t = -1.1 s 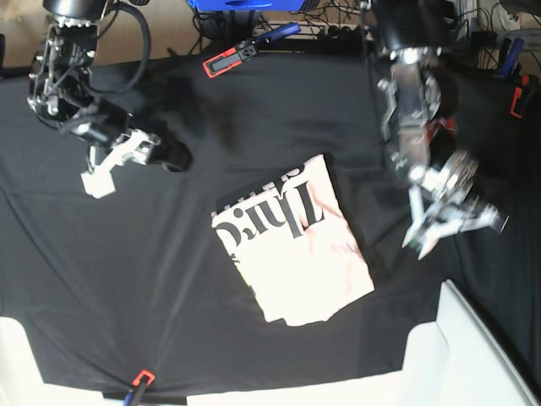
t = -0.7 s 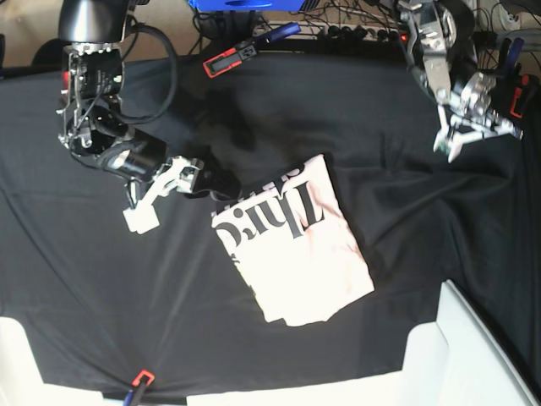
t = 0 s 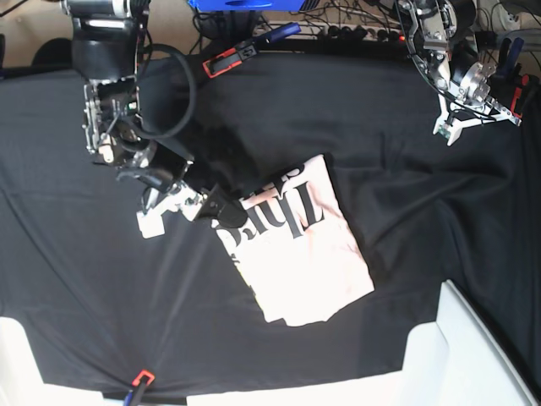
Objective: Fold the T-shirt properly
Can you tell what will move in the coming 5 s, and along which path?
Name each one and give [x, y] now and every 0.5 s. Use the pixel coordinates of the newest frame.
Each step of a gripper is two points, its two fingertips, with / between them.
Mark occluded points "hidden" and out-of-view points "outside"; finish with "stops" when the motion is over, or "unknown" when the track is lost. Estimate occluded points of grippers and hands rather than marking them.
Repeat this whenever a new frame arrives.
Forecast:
folded pale pink T-shirt with black lettering: [296, 244] [297, 244] [298, 244] [272, 239] [238, 234] [226, 223] [214, 212] [201, 200] stops
robot's left gripper: [487, 96]/[485, 95] [486, 96]/[485, 95] [486, 96]/[485, 95] [487, 96]/[485, 95] [487, 97]/[485, 96] [487, 99]/[485, 98] [487, 100]/[485, 98] [488, 99]/[486, 98] [488, 100]/[486, 98] [483, 109]/[481, 108] [400, 135]/[398, 133]
robot's right gripper: [241, 219]/[225, 202] [245, 235]/[230, 214] [245, 229]/[243, 226] [206, 221]/[205, 219] [175, 202]/[175, 200] [133, 171]/[133, 169] [139, 166]/[139, 164] [163, 145]/[162, 143] [161, 143]/[159, 131] [138, 139]/[135, 123] [81, 153]/[78, 135]

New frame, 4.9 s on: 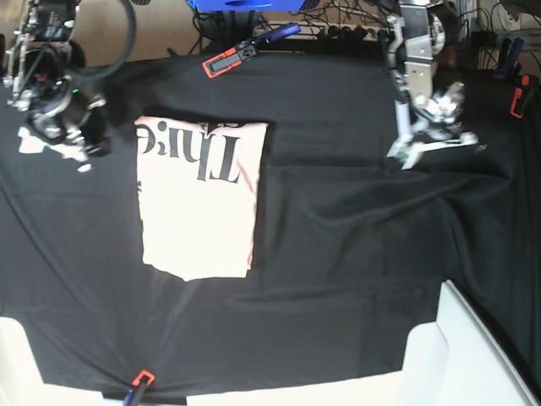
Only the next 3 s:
robot's left gripper: [432, 127]/[431, 126] [293, 217]/[291, 215] [239, 233]/[238, 232] [279, 209]/[278, 208] [358, 218]/[358, 218] [412, 86]/[411, 86] outside
robot's right gripper: [100, 152]/[97, 135] [93, 162]/[93, 162] [161, 175]/[161, 175] [158, 148]/[157, 148] [92, 178]/[91, 178] [37, 86]/[37, 86] outside

